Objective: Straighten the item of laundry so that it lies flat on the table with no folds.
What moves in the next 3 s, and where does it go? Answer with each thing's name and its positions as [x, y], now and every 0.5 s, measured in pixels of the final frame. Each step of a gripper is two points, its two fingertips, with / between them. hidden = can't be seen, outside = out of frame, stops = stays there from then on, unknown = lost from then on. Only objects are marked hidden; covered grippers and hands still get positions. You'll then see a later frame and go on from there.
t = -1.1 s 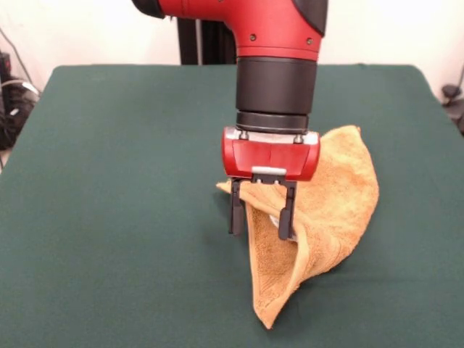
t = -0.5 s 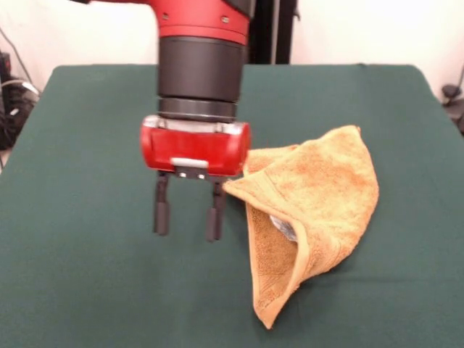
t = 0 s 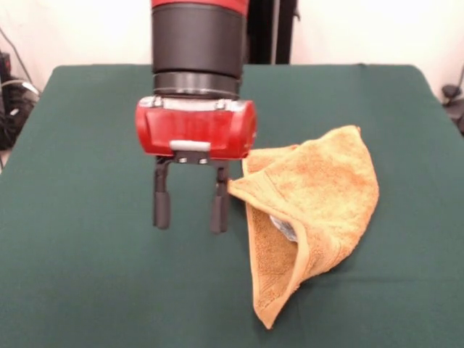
red robot gripper with black fingers: [162, 228]/[219, 232] [280, 233]/[348, 235] [358, 245]/[431, 245] [274, 255]/[342, 259] [228, 258]/[291, 264] [283, 264]/[342, 270] [283, 269]/[339, 273]

